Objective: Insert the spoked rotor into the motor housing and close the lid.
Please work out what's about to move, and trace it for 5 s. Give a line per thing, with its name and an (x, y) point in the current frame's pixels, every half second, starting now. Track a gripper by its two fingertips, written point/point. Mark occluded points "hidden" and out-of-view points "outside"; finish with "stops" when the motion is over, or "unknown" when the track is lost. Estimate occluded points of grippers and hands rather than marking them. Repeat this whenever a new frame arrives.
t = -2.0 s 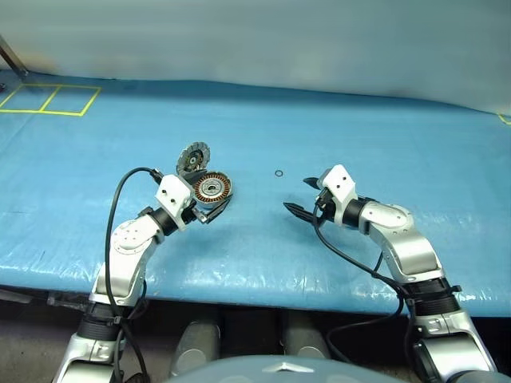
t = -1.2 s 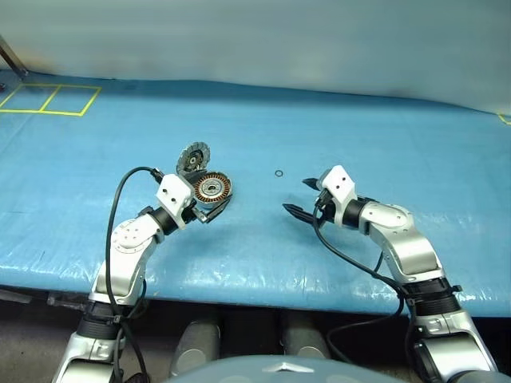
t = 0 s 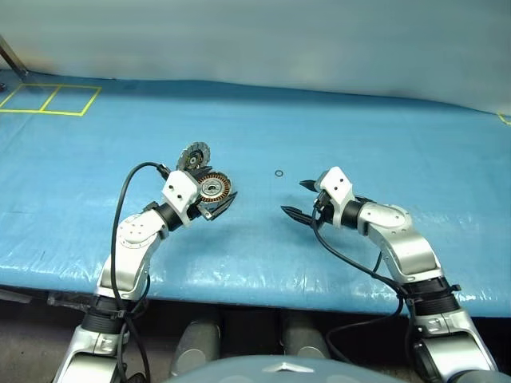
round motor housing with copper coils: (212, 190) (212, 190) (212, 190) (212, 190) (212, 190) (212, 190) (212, 190) (210, 190) (208, 191) (221, 201) (247, 208)
round metal motor lid: (193, 160) (193, 160) (193, 160) (193, 160) (193, 160) (193, 160) (193, 160) (192, 160) (192, 160) (208, 169) (239, 172)
left gripper: (212, 167)/(238, 191) (212, 167)/(238, 191) (213, 168)/(232, 199) (209, 180)/(212, 219) (200, 176)/(192, 209) (196, 179)/(181, 216) (200, 179)/(188, 216) (203, 184)/(196, 211) (202, 191)/(194, 207) (218, 200)/(210, 214) (248, 209)/(236, 221)
right gripper: (280, 206)/(299, 183) (280, 207)/(299, 184) (279, 209)/(297, 185) (281, 210)/(296, 184) (289, 211)/(304, 184) (287, 214)/(302, 187) (287, 214)/(301, 187) (285, 215)/(299, 188) (284, 215)/(299, 188) (290, 218)/(307, 192) (290, 220)/(310, 196)

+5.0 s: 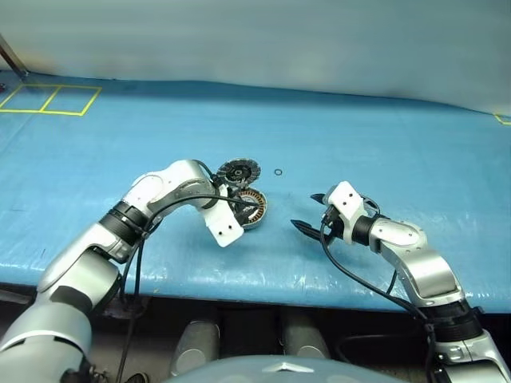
round metal motor lid: (239, 172) (247, 175) stops
small black ring washer: (278, 172) (278, 172) (278, 172) (278, 172) (278, 172) (276, 172) (273, 172) (273, 174) (293, 196) (263, 201) (246, 207)
left gripper: (248, 209)/(236, 221) (255, 205)/(236, 223) (244, 198)/(236, 221) (228, 191)/(237, 215) (214, 184)/(236, 210) (204, 186)/(228, 208) (200, 189)/(225, 211) (200, 190)/(225, 211) (212, 194)/(235, 219) (216, 196)/(237, 223) (218, 202)/(238, 230)
right gripper: (290, 220)/(310, 196) (290, 219)/(311, 195) (287, 210)/(310, 190) (284, 201)/(309, 185) (279, 190)/(305, 176) (267, 181)/(286, 169) (266, 176)/(277, 168) (271, 176)/(275, 173) (290, 198)/(294, 195) (260, 204)/(265, 197) (244, 210)/(248, 203)

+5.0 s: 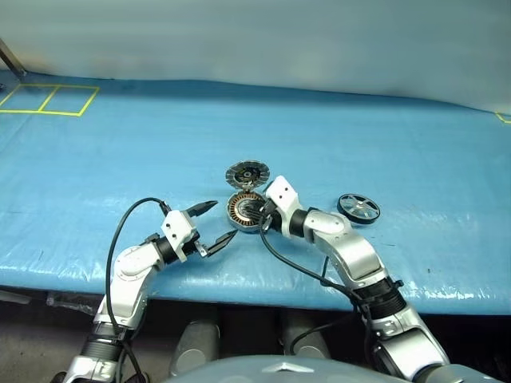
right gripper: (244, 210)/(248, 203) (243, 209)/(247, 203) (240, 210)/(247, 202) (237, 211)/(246, 198) (233, 212)/(246, 194) (242, 205)/(244, 201) (244, 208)/(247, 204) (250, 212)/(253, 207) (251, 196)/(254, 191) (339, 190)/(351, 180) (357, 201)/(370, 194)

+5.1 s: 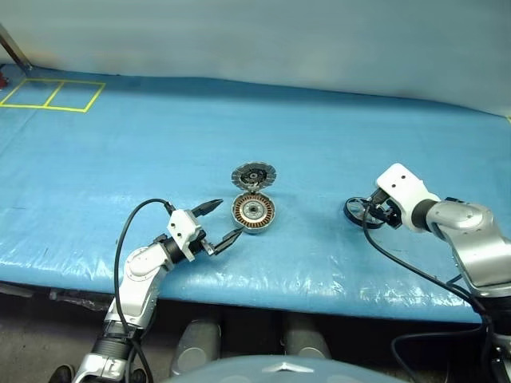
spoked rotor with black rim: (365, 213) (364, 214) (363, 214) (363, 215) (348, 212) (310, 207) (270, 205) (256, 204) stops
left gripper: (224, 200)/(244, 227) (224, 202)/(245, 229) (224, 203)/(245, 230) (224, 205)/(244, 232) (224, 205)/(244, 232) (226, 207)/(246, 234) (225, 207)/(245, 234) (222, 209)/(243, 235) stops
right gripper: (360, 203)/(374, 196) (366, 215)/(377, 204) (366, 224)/(374, 210) (359, 227)/(369, 213) (344, 223)/(354, 210) (306, 217)/(317, 205) (269, 217)/(279, 202) (256, 215)/(264, 201) stops

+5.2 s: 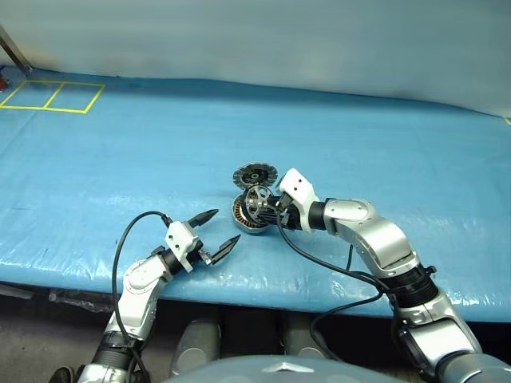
round metal motor lid: (255, 176) (253, 176) (251, 176) (250, 177) (249, 177) (249, 179) (247, 185) (247, 200) (247, 209) stops
spoked rotor with black rim: (259, 205) (254, 208) (251, 209) (249, 210) (249, 211) (249, 211) (249, 211) hidden hidden hidden hidden
left gripper: (219, 210)/(240, 235) (218, 210)/(240, 235) (217, 210)/(240, 235) (217, 209)/(239, 234) (217, 209)/(239, 234) (215, 211)/(237, 236) (209, 215)/(231, 239) (207, 216)/(229, 240) (208, 215)/(230, 239) stops
right gripper: (259, 215)/(267, 201) (257, 211)/(263, 199) (256, 206)/(261, 200) (254, 205)/(257, 201) (273, 195)/(276, 192) (277, 186)/(280, 183) (249, 177)/(253, 173) (242, 193)/(246, 189) (243, 207)/(247, 201) (240, 212)/(249, 198) (237, 216)/(253, 193)

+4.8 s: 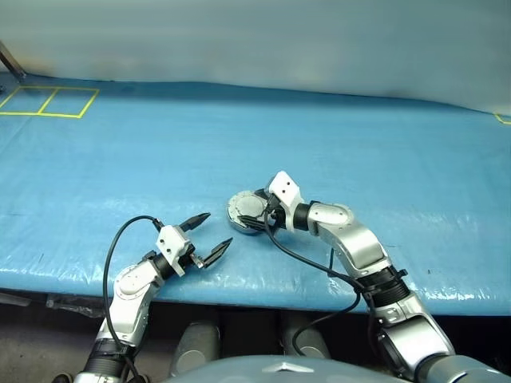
left gripper: (211, 213)/(233, 237) (211, 212)/(233, 237) (211, 213)/(233, 237) (211, 212)/(233, 237) (211, 214)/(233, 238) (215, 200)/(230, 212) (233, 200)/(235, 203) (230, 203)/(232, 205) (233, 204)/(234, 206) stops
right gripper: (237, 217)/(254, 192) (238, 215)/(252, 194) (235, 212)/(252, 194) (233, 211)/(251, 193) (232, 211)/(251, 193) (232, 211)/(251, 193) (233, 211)/(252, 193) (237, 212)/(255, 196) (250, 212)/(262, 210) (263, 212)/(268, 223) (259, 215)/(266, 227)

